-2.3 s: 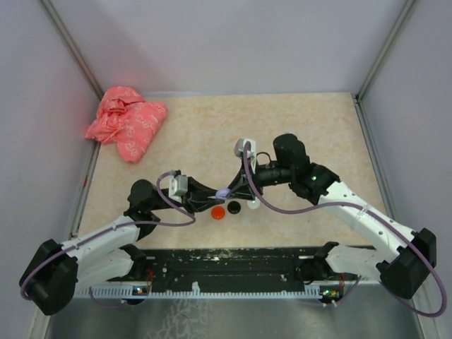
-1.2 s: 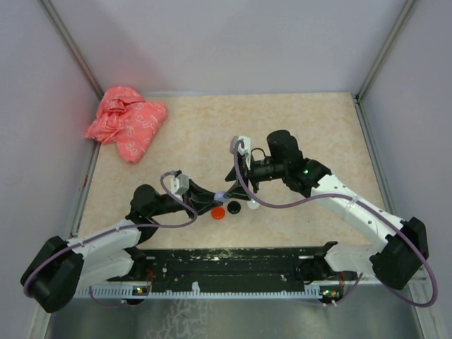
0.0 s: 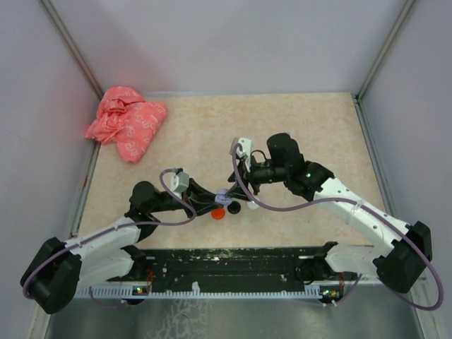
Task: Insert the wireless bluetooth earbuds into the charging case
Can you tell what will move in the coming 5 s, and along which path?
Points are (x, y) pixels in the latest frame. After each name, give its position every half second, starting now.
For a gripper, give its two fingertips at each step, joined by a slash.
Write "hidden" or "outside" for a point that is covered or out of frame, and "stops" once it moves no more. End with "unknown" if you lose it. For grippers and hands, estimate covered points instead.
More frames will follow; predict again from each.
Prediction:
purple charging case: (223, 198) (222, 192) (210, 179) (205, 178) (203, 180) stops
purple earbud: hidden hidden hidden hidden (287, 136) (287, 136) (279, 153) (269, 179) hidden hidden (268, 184)
robot's left gripper: (223, 200)/(224, 205) (223, 198)/(223, 203) (208, 183)/(210, 186) (202, 183)/(205, 185) (202, 185)/(205, 187) stops
robot's right gripper: (225, 194)/(228, 181) (225, 193)/(228, 179) (235, 168)/(243, 161) (272, 140)/(281, 139) (285, 130)/(291, 131) (284, 135)/(288, 135) (280, 148)/(283, 148) (265, 183)/(269, 182) (268, 188)/(275, 185) (267, 182)/(274, 180) (263, 179)/(269, 178)

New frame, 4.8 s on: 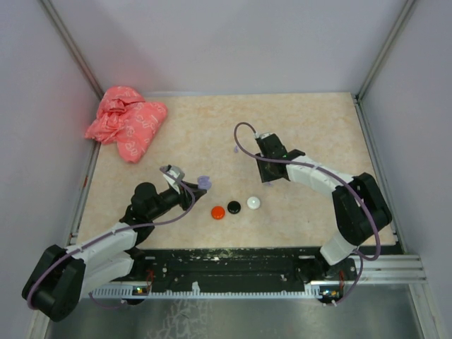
purple earbud: (268, 184) (268, 184) hidden hidden (241, 170) (220, 178) hidden hidden hidden (210, 182) (209, 182)
robot's left gripper: (203, 187)/(206, 190) (203, 188)/(206, 190) (204, 188)/(206, 191) (208, 188)/(210, 192) (211, 181)/(213, 186) (213, 181)/(215, 185) (214, 184)/(215, 189) (213, 184)/(214, 188) (211, 184)/(212, 189) stops
robot's right gripper: (263, 178)/(270, 176) (263, 182)/(269, 181) (265, 183)/(268, 182) (258, 175)/(261, 174) (239, 167)/(241, 166) (213, 178)/(215, 176) (205, 181)/(207, 179) stops

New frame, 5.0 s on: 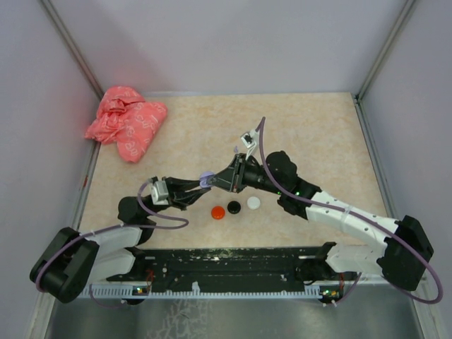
purple charging case: (207, 179) (208, 180) (207, 181) (205, 178) (205, 179) (204, 177) (205, 176) (206, 175) (207, 174) (207, 174) (201, 170)
purple earbud: (209, 182) (210, 183) (210, 184) (208, 180) (208, 181) (208, 179) (208, 178) (208, 177) hidden hidden (204, 172)
robot's left gripper: (209, 182)/(210, 187) (208, 182)/(210, 187) (208, 183)/(209, 188) (206, 180)/(207, 185) (205, 181)/(207, 186) (206, 180)/(208, 184) (207, 178)/(208, 182) (208, 177)/(209, 182) (209, 177)/(210, 182) (210, 179)/(212, 184) (201, 174)/(204, 177)
robot's right gripper: (208, 180)/(209, 180) (208, 183)/(210, 181) (208, 186)/(211, 183) (207, 199)/(211, 193) (209, 188)/(216, 179) (206, 187)/(212, 177) (207, 182)/(214, 174) (204, 187)/(210, 178) (202, 190)/(207, 181) (199, 190)/(204, 182) (216, 167)/(225, 160)

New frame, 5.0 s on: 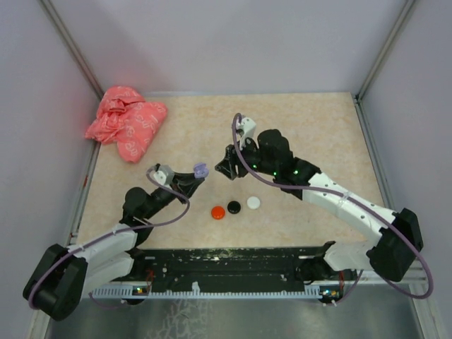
purple charging case: (201, 170) (195, 175) stops
purple earbud: (204, 172) (199, 177) (197, 177) (197, 178) stops
robot's left gripper: (201, 174)/(204, 177) (194, 179)/(197, 182) (193, 180)/(196, 183) stops
robot's right gripper: (216, 167)/(224, 160) (233, 156)/(241, 152) (231, 151)/(238, 148) (233, 151)/(237, 149) (239, 160)/(242, 159) (249, 176)/(255, 172) (256, 171)/(261, 168) (257, 166)/(263, 163) (251, 174)/(258, 170) (250, 172)/(257, 169) (257, 165)/(264, 162)

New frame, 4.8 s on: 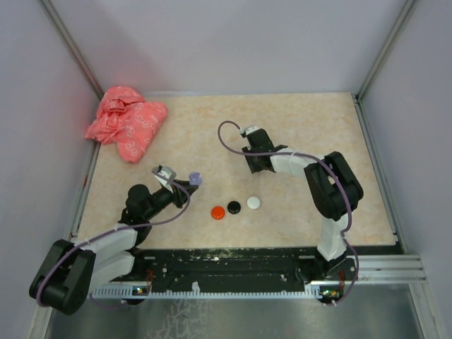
robot's right gripper: (253, 168)/(260, 164) (260, 164)/(268, 161) (259, 162)/(266, 159) (257, 165)/(264, 163) (257, 162)/(264, 159) (255, 158)/(262, 155) (251, 150)/(257, 148) (252, 155)/(256, 154) (252, 155)/(256, 154) (252, 157)/(255, 156) (240, 147)/(243, 145)

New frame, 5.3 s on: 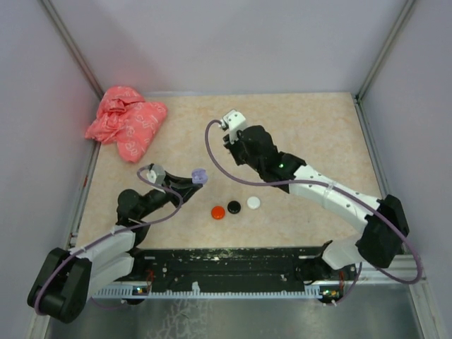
purple earbud: hidden hidden (210, 171) (206, 173) (204, 174) (203, 174) (201, 178) (198, 179) (198, 180) (199, 181) (199, 184)
robot's right gripper: (229, 146)/(232, 144) (217, 163)/(219, 160) (209, 172)/(210, 168) (202, 176)/(203, 172) (202, 175)/(203, 170) (201, 176)/(202, 172) (200, 183)/(202, 178) (203, 191)/(208, 175) (199, 187)/(209, 166) (202, 180)/(216, 162) (213, 178)/(227, 159)

